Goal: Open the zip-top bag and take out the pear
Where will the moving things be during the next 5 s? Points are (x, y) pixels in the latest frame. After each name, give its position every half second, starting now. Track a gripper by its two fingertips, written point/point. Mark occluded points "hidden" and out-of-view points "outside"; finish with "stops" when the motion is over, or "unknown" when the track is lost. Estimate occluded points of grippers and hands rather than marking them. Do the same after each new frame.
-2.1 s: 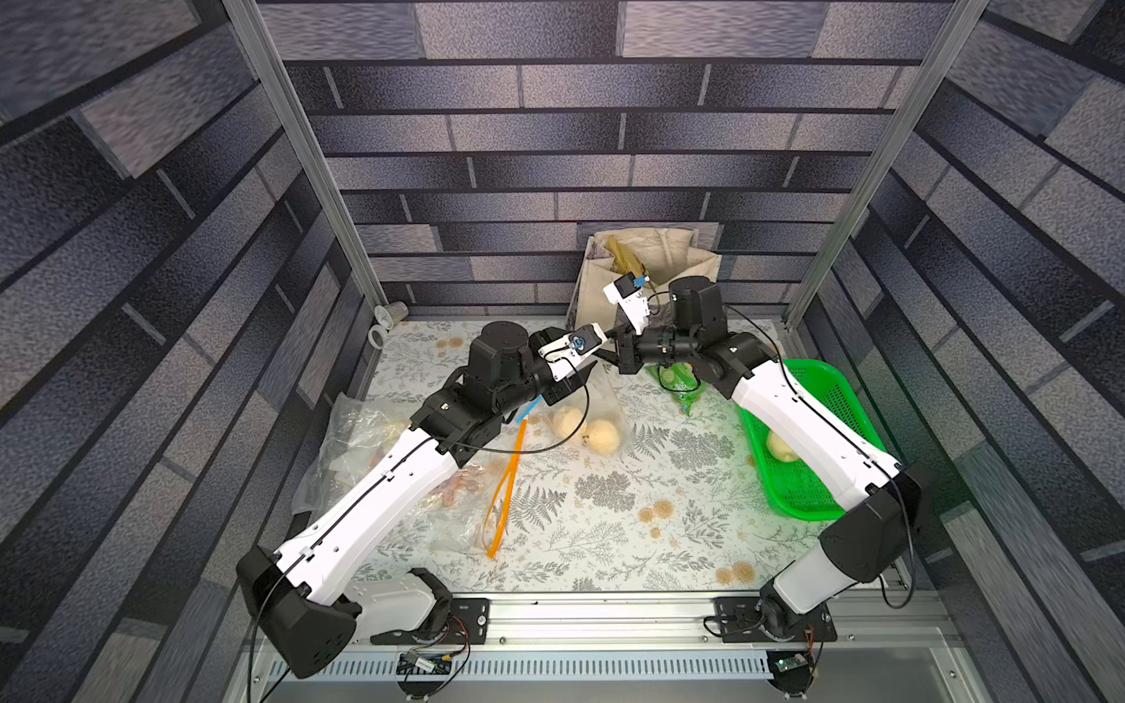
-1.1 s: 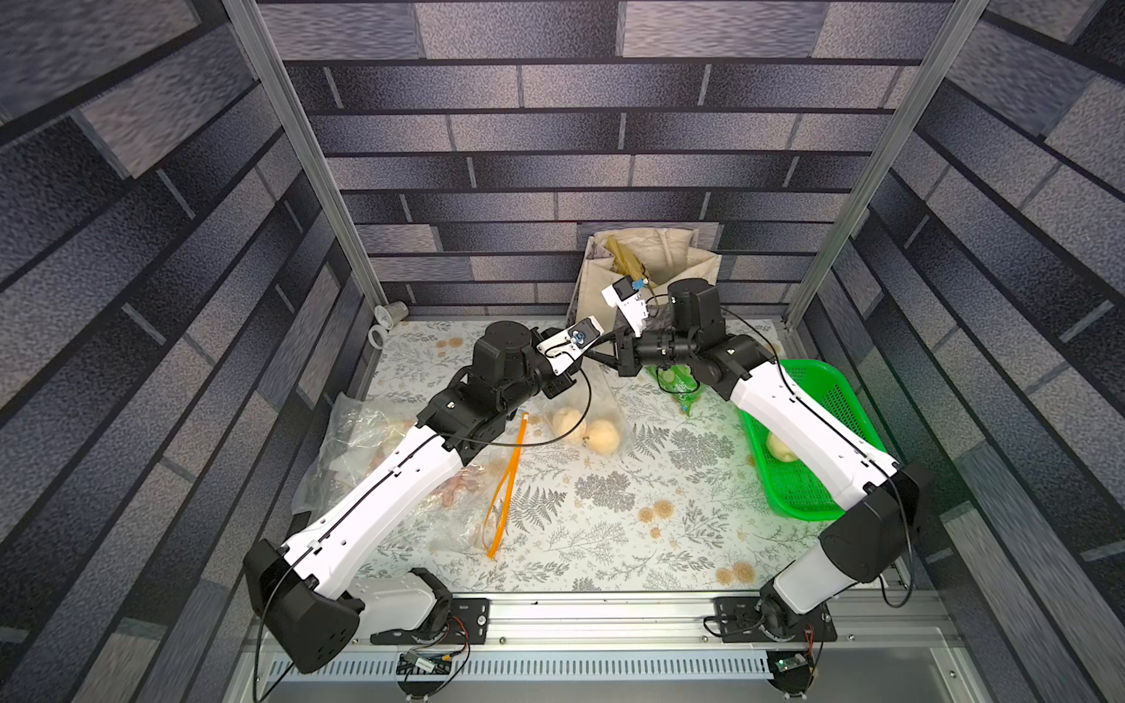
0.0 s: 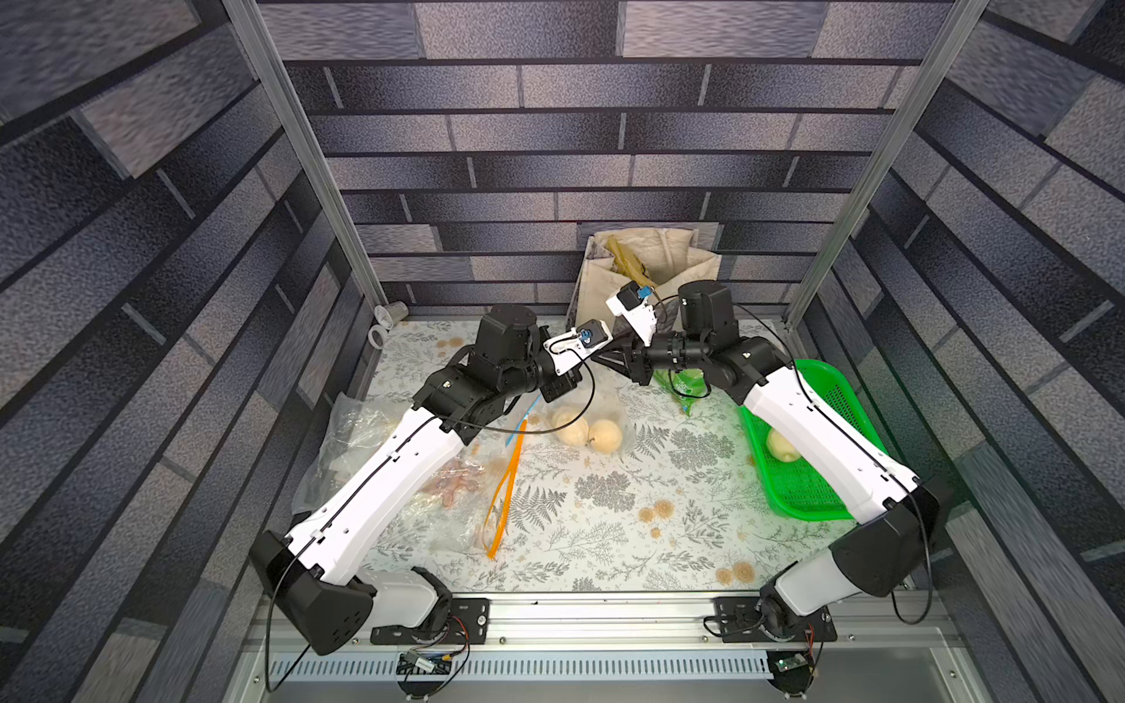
clear zip-top bag with blue zipper and pears: (578, 409) (577, 411) (577, 415) (577, 416) (578, 414) (579, 411) (582, 404) (582, 383) (564, 361) (556, 359) (579, 413)
robot's left gripper: (586, 349)/(588, 354) (583, 357)/(585, 361) (586, 363)/(587, 367) (588, 365)/(590, 370) (586, 367)/(587, 371) (585, 365)/(586, 369) (575, 362)/(577, 366) (521, 343)/(523, 346) (503, 329)/(506, 332) (515, 355)/(518, 358) (581, 424)/(585, 433)
robot's right gripper: (589, 357)/(592, 352) (596, 375)/(598, 360) (594, 371)/(596, 361) (592, 365)/(594, 357) (589, 370)/(591, 363) (589, 369)/(589, 368) (600, 357)/(600, 356) (642, 322)/(642, 322) (635, 296)/(635, 296) (607, 283)/(619, 275) (639, 339)/(655, 335)

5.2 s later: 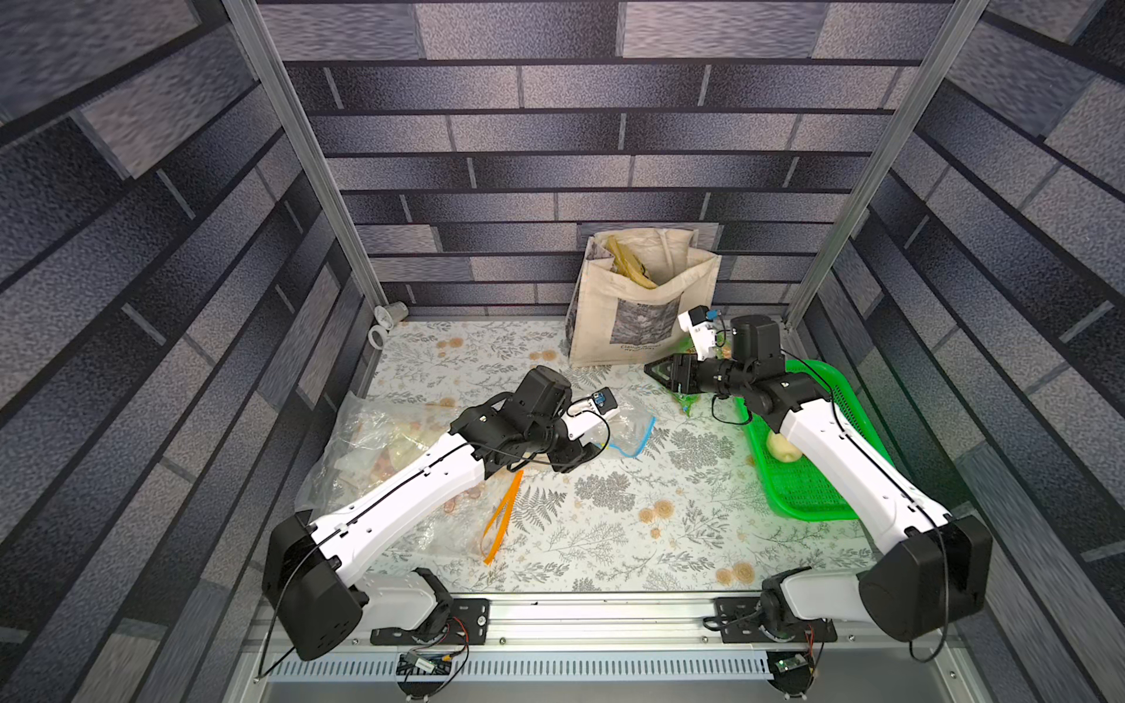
clear zip-top bag with blue zipper and pears: (587, 431) (589, 450) (589, 459) (589, 469) stops
robot's left gripper: (584, 423)/(598, 451) (588, 415)/(604, 449) (610, 431)/(624, 455) (600, 441)/(618, 456) (593, 455)/(611, 467) stops
robot's right gripper: (647, 368)/(661, 368) (663, 436)/(675, 445) (667, 452)/(676, 463) (666, 467)/(673, 474) (665, 457)/(671, 465) (664, 457)/(670, 465) (660, 451)/(665, 459) stops

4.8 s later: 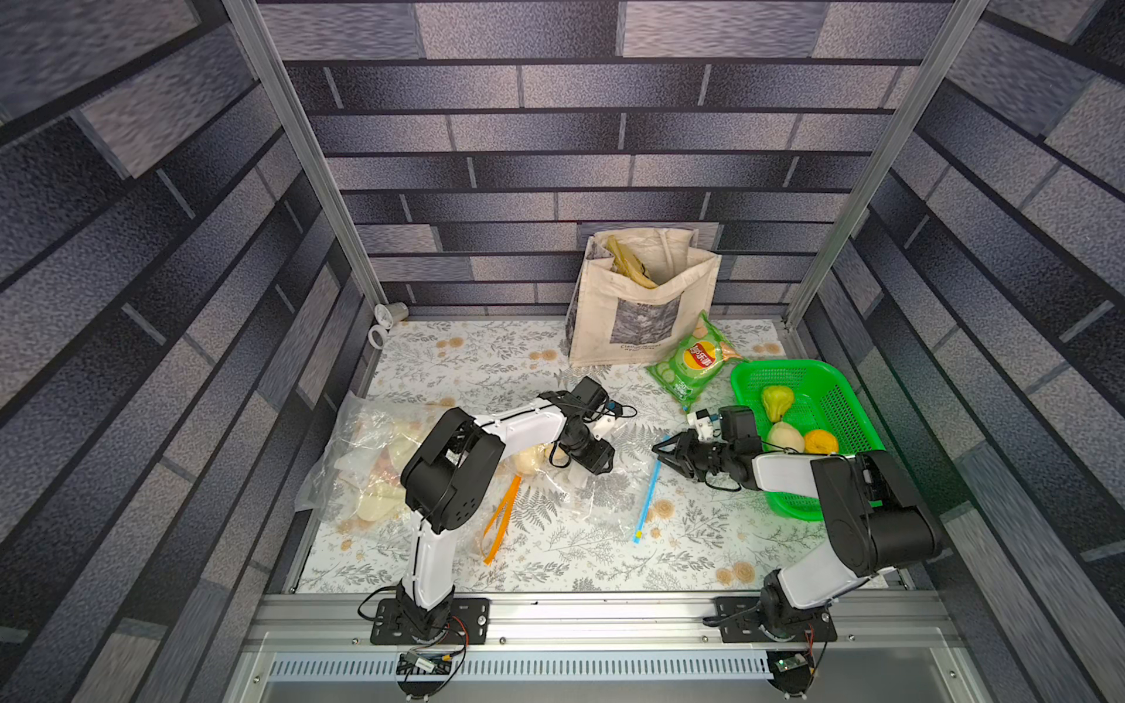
clear zip-top bag with blue zipper and pears: (589, 471) (589, 471) (589, 471) (588, 469) (585, 464) (585, 459) (578, 452) stops
robot's left gripper: (593, 458)/(609, 470) (593, 458)/(610, 470) (593, 459)/(610, 471) (593, 459)/(610, 471) (592, 455)/(610, 467) (596, 436)/(615, 453) (602, 441)/(621, 458) (604, 444)/(626, 456) (605, 445)/(627, 452) stops
robot's right gripper: (652, 449)/(657, 457) (664, 463)/(668, 467) (664, 477)/(668, 483) (649, 470)/(653, 476) (636, 458)/(640, 463) (636, 442)/(640, 448) (621, 436)/(626, 442) (623, 422)/(631, 432) stops

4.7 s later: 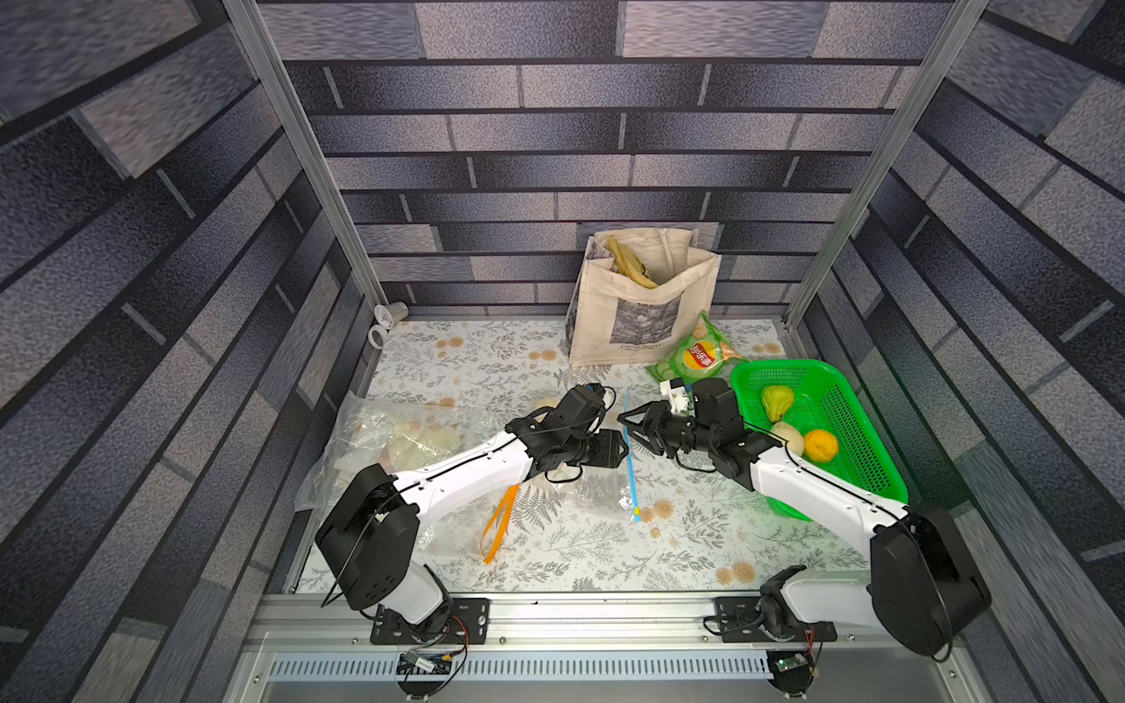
robot's left gripper: (604, 449)/(627, 451) (608, 443)/(633, 445) (611, 443)/(632, 444) (613, 444)/(624, 445) (611, 448)/(615, 449) (599, 466)/(622, 473) (601, 495)/(626, 512) (602, 504)/(621, 529) (611, 515)/(621, 533) (633, 523)/(633, 523) (637, 500)/(637, 500)
robot's right gripper: (617, 418)/(624, 430) (617, 417)/(624, 429) (615, 417)/(622, 429) (615, 416)/(621, 427) (618, 419)/(625, 430) (657, 464)/(663, 470) (662, 486)/(671, 492) (661, 487)/(670, 493) (661, 487)/(669, 493) (663, 477)/(671, 484) (663, 494)/(670, 502)

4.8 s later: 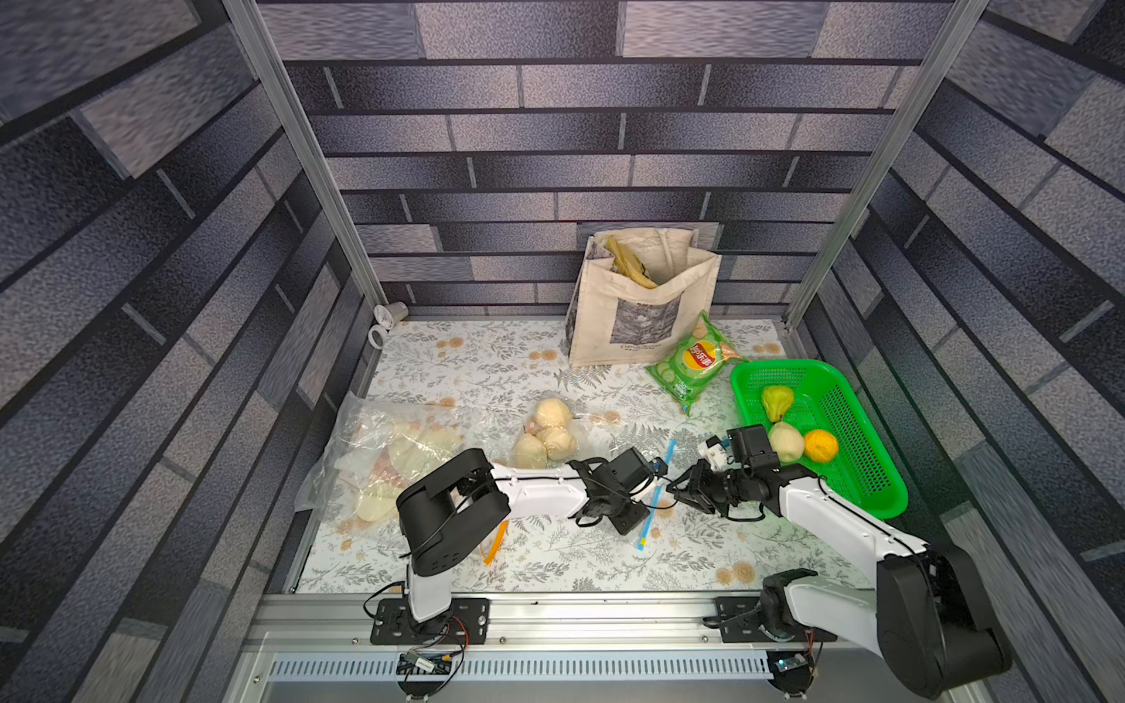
robot's left gripper: (634, 511)/(635, 511) (636, 484)/(636, 485) stops
robot's right gripper: (666, 489)/(673, 496) (657, 495)/(663, 503) (654, 486)/(659, 495) (656, 482)/(661, 491) (655, 472)/(660, 480) (655, 470)/(660, 478) (653, 467)/(658, 475) (656, 467)/(662, 475) (654, 468)/(660, 476) (651, 464)/(656, 471) (635, 458)/(640, 465)

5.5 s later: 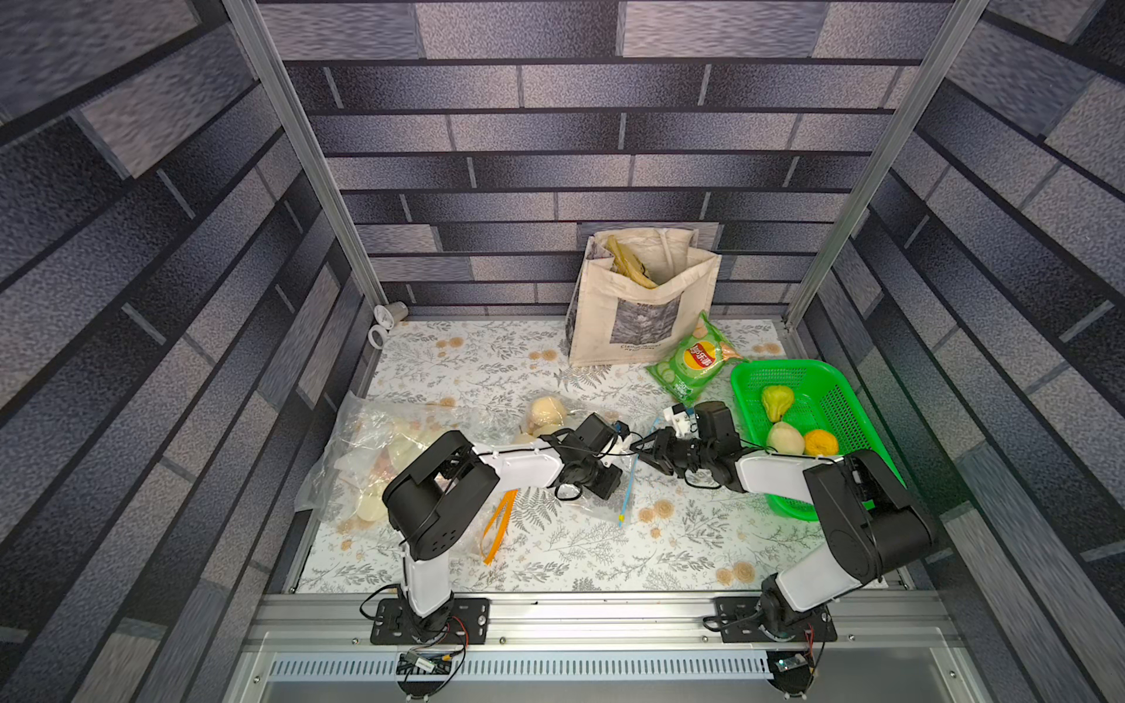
clear zip-top bag with blue zipper and pears: (584, 452) (584, 452) (585, 452) (585, 452) (585, 452) (585, 451) (584, 450) (583, 447) (578, 432) stops
robot's left gripper: (613, 481)/(617, 484) (595, 482)/(607, 490) (598, 489)/(617, 498) (604, 490)/(624, 501) (613, 502)/(630, 513) (619, 508)/(628, 513) (620, 507)/(625, 511) (607, 507)/(617, 514) (596, 496)/(617, 511) (579, 472)/(595, 480) (594, 470)/(594, 470)
robot's right gripper: (630, 448)/(636, 455) (633, 446)/(639, 453) (638, 457)/(645, 462) (640, 467)/(646, 473) (636, 469)/(642, 474) (633, 471)/(639, 475) (632, 472)/(638, 476) (633, 465)/(634, 466) (625, 441)/(626, 441) (614, 425)/(614, 426) (610, 423)/(614, 428)

